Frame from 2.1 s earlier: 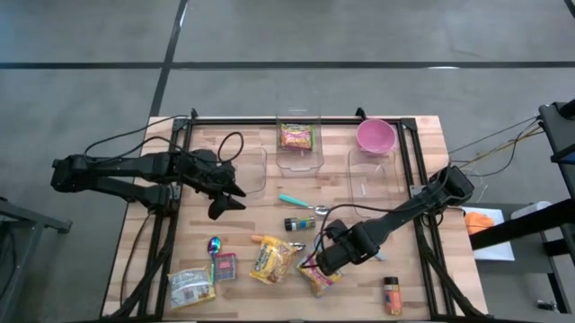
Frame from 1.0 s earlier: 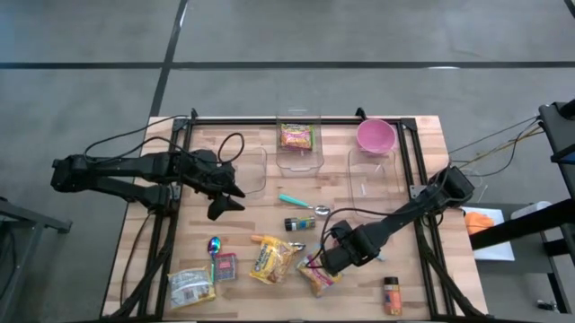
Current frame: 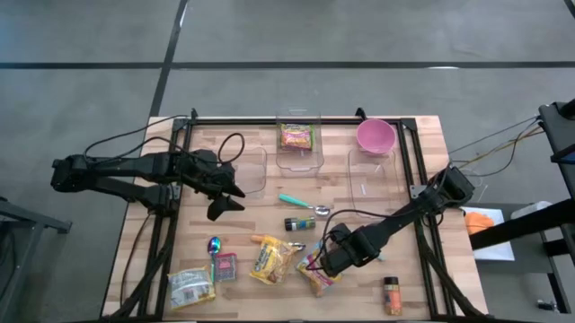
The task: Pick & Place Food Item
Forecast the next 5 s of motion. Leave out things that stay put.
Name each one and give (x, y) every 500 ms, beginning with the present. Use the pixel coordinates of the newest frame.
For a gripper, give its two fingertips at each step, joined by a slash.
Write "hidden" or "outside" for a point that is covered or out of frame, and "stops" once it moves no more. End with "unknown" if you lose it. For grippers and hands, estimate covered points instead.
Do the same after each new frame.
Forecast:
red-lidded spice tin: (330, 243) (328, 231) (323, 214) (308, 216) (293, 219) (284, 221) (280, 219) (279, 219) (268, 205) (249, 182) (233, 165)
robot's left gripper: (245, 197)/(244, 210) (253, 189)/(251, 201) (258, 189)/(253, 203) (268, 197)/(262, 211) (279, 198)/(273, 212) (281, 200)/(272, 220) (282, 207)/(273, 226) (281, 213)/(274, 225) (279, 214)/(274, 223) (263, 189)/(261, 198) (225, 158)/(229, 168)
robot's right gripper: (339, 258)/(347, 253) (329, 238)/(337, 233) (322, 223)/(328, 215) (305, 224)/(309, 215) (295, 229)/(299, 221) (285, 231)/(288, 222) (281, 226)/(284, 217) (281, 227)/(284, 219) (280, 229)/(284, 217) (283, 231)/(290, 213) (291, 227)/(300, 209)

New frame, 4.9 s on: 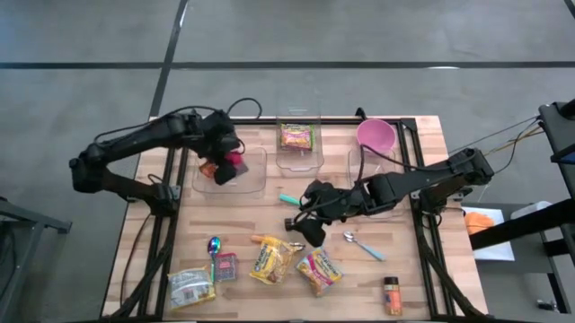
red-lidded spice tin: (234, 163) (227, 170) (219, 177) (221, 177) (237, 169) (244, 168) (248, 168) (252, 169) stops
robot's left gripper: (230, 160)/(234, 170) (217, 168)/(222, 178) (211, 178)/(216, 187) (211, 178)/(216, 188) (231, 168)/(237, 177) (245, 161)/(253, 168) (246, 162)/(256, 166) (247, 164)/(258, 167) (248, 167)/(258, 168) stops
robot's right gripper: (291, 226)/(300, 209) (293, 231)/(301, 214) (293, 232)/(301, 214) (292, 230)/(301, 213) (292, 230)/(301, 213) (292, 231)/(301, 214) (291, 230)/(300, 214) (296, 228)/(304, 211) (309, 219)/(316, 200) (312, 217)/(320, 198) (314, 218)/(320, 198)

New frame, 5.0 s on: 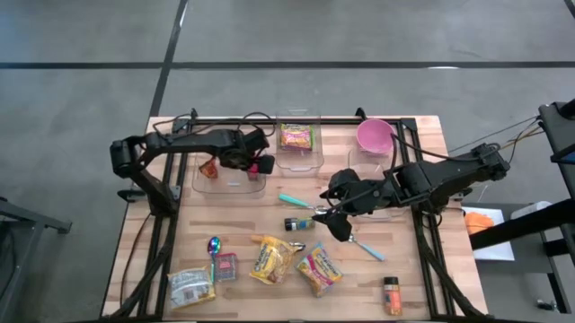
robot's left gripper: (248, 167)/(263, 170) (240, 163)/(251, 167) (238, 169)/(247, 176) (255, 174)/(260, 185) (246, 172)/(250, 185) (243, 177)/(244, 187) (243, 177)/(244, 188) (242, 178)/(244, 189) (241, 180)/(243, 191) (254, 188)/(257, 200) (265, 192)/(267, 198)
robot's right gripper: (314, 218)/(320, 198) (314, 218)/(320, 197) (321, 212)/(329, 192) (314, 203)/(321, 184) (308, 203)/(312, 184) (305, 207)/(309, 189) (303, 206)/(308, 189) (314, 203)/(320, 192) (320, 213)/(325, 203) (316, 206)/(322, 196) (319, 207)/(325, 197)

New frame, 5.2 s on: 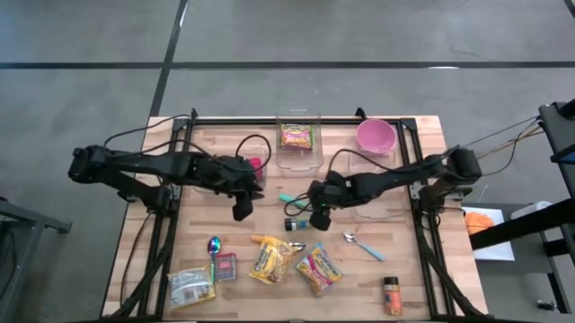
teal-handled spoon: (304, 204) (304, 204) (304, 204) (304, 204) (302, 206) (302, 203) (307, 197) (326, 189) (352, 179) (372, 180) (375, 182)
robot's left gripper: (262, 190)/(263, 197) (251, 189)/(252, 195) (249, 187)/(250, 193) (249, 187)/(250, 193) (249, 187)/(250, 193) (249, 187)/(250, 193) (257, 181)/(257, 188) stops
robot's right gripper: (312, 206)/(316, 196) (302, 208)/(306, 198) (306, 209)/(310, 200) (300, 211)/(305, 202) (302, 207)/(303, 206) (301, 204)/(302, 203) (303, 198)/(303, 197) (321, 192)/(322, 191) (352, 178)/(353, 177) (372, 183)/(373, 183) (373, 185)/(375, 185)

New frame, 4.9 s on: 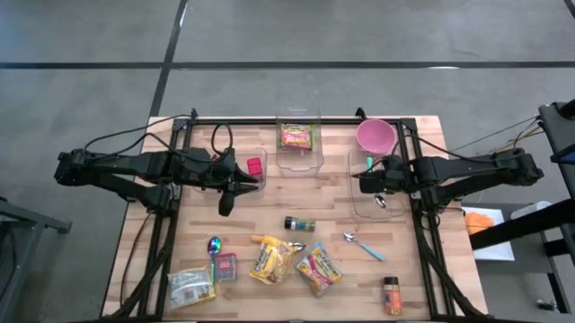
teal-handled spoon: (376, 182) (375, 179) (370, 177) (364, 180) (359, 182) (358, 182) (356, 184) (354, 186) stops
robot's right gripper: (373, 184)/(375, 184) (372, 183)/(373, 183) (368, 183)/(369, 182) (361, 188)/(362, 188) (358, 188)/(359, 188) (358, 189)/(359, 188) (356, 191)/(357, 191) (353, 192)/(358, 191) (348, 190)/(361, 187) (348, 194)/(359, 189) (361, 220)/(368, 208)

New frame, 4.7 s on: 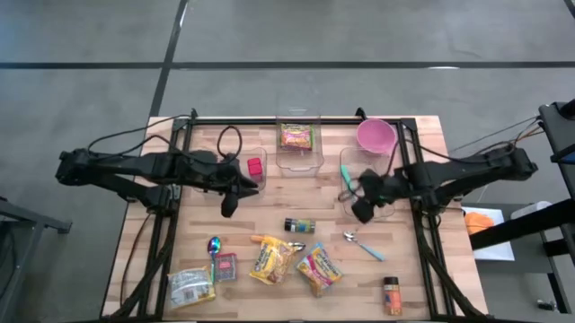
light blue-handled spoon: (363, 246) (363, 246) (363, 246) (363, 246) (364, 246) (364, 245) (362, 248) (354, 253) (359, 219) (362, 198) (364, 187)
robot's right gripper: (353, 208)/(361, 200) (358, 232)/(365, 218) (360, 256)/(367, 243) (361, 252)/(369, 241) (365, 251)/(372, 241) (369, 247)/(370, 246) (366, 254)/(366, 253) (357, 256)/(357, 255) (359, 226)/(360, 226) (362, 190)/(363, 190) (369, 182)/(370, 181)

